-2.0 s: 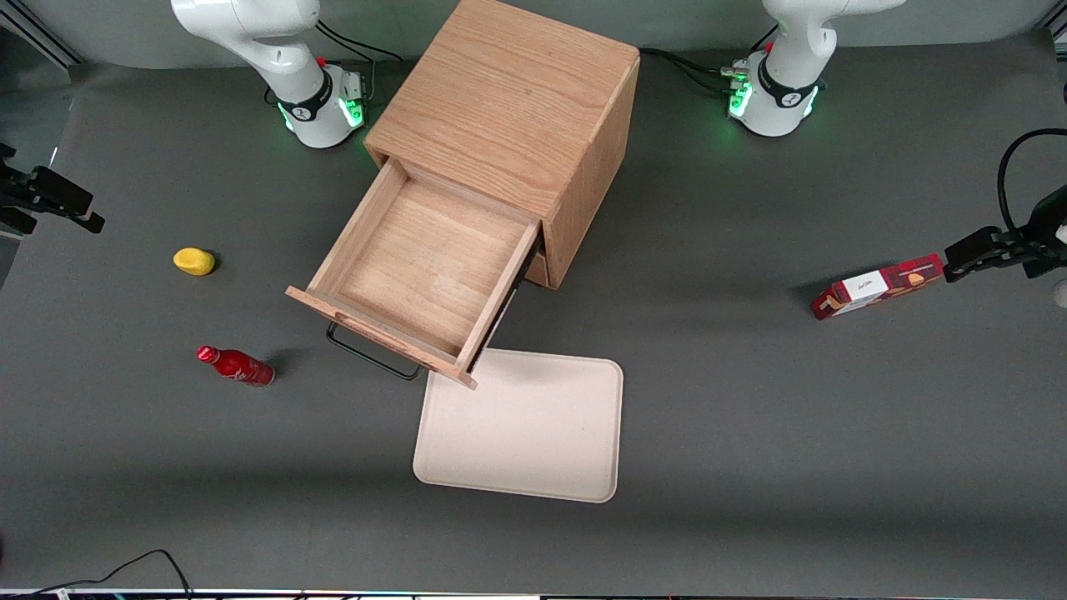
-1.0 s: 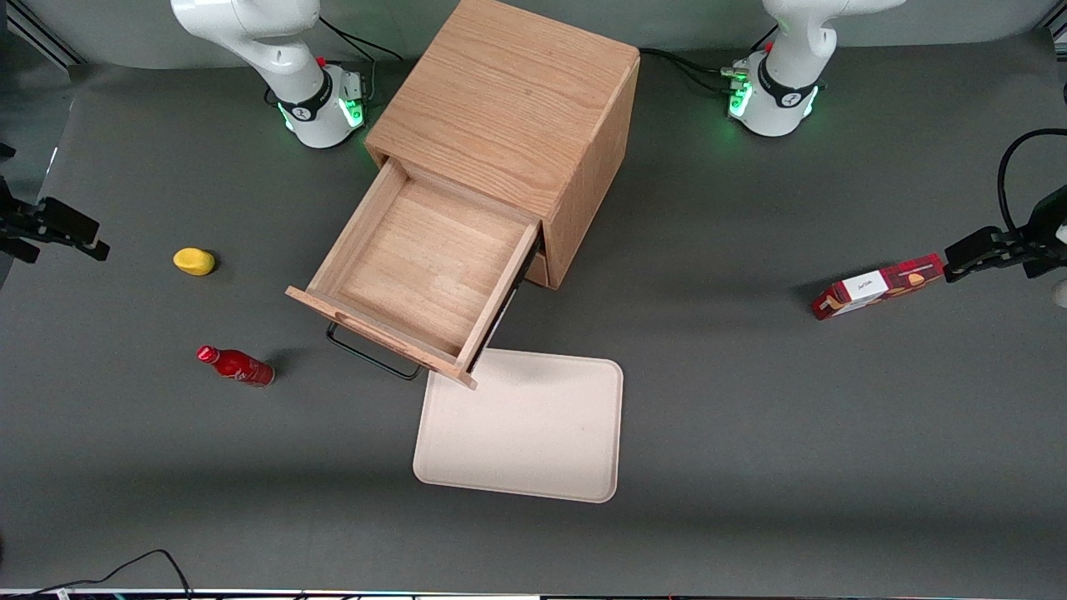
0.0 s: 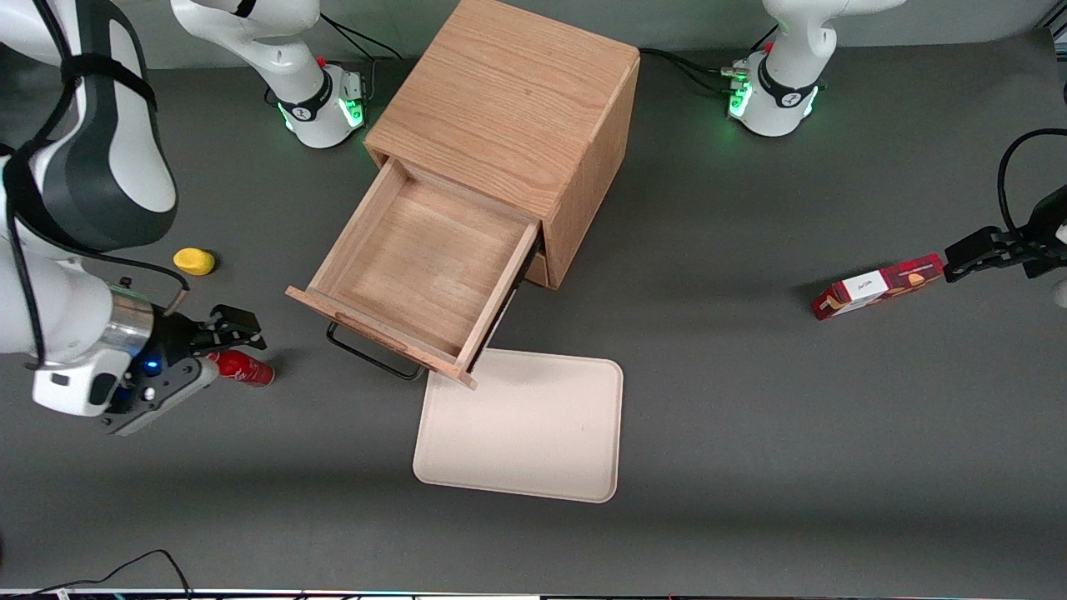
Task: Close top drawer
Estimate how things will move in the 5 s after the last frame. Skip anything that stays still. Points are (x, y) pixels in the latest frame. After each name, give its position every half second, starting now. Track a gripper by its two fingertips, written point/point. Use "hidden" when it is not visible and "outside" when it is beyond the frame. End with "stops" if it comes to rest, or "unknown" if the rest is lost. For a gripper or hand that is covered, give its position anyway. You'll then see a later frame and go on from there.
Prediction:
wooden top drawer: (420, 270) (420, 270) (420, 270) (421, 270) (422, 270) (423, 270) (426, 265) (429, 260) (433, 251) (439, 240) (447, 226)
gripper: (211, 380)/(263, 345) (285, 384)/(327, 344) (317, 391)/(354, 352) (325, 388)/(360, 349) (334, 386)/(367, 348) (340, 386)/(372, 348) (345, 383)/(377, 346) (357, 377)/(388, 338) (364, 367)/(394, 328) (371, 353)/(400, 314) (380, 338)/(409, 299)

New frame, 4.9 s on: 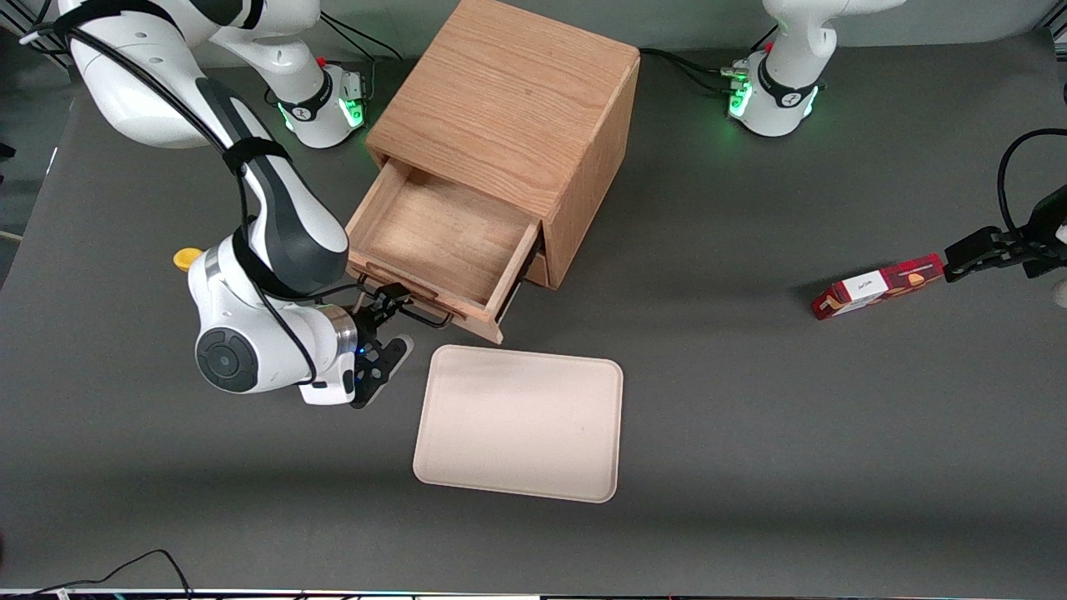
wooden top drawer: (445, 228) (452, 216) (458, 204) (464, 190) (473, 176) (479, 164) (485, 153) stops
gripper: (379, 341)/(408, 302) (391, 330)/(421, 291) (396, 317)/(426, 278) (404, 301)/(434, 262) (415, 286)/(445, 247) (424, 273)/(455, 235) (432, 264)/(463, 226) (439, 256)/(471, 218) (438, 256)/(470, 218) (435, 254)/(468, 217) (423, 249)/(457, 211)

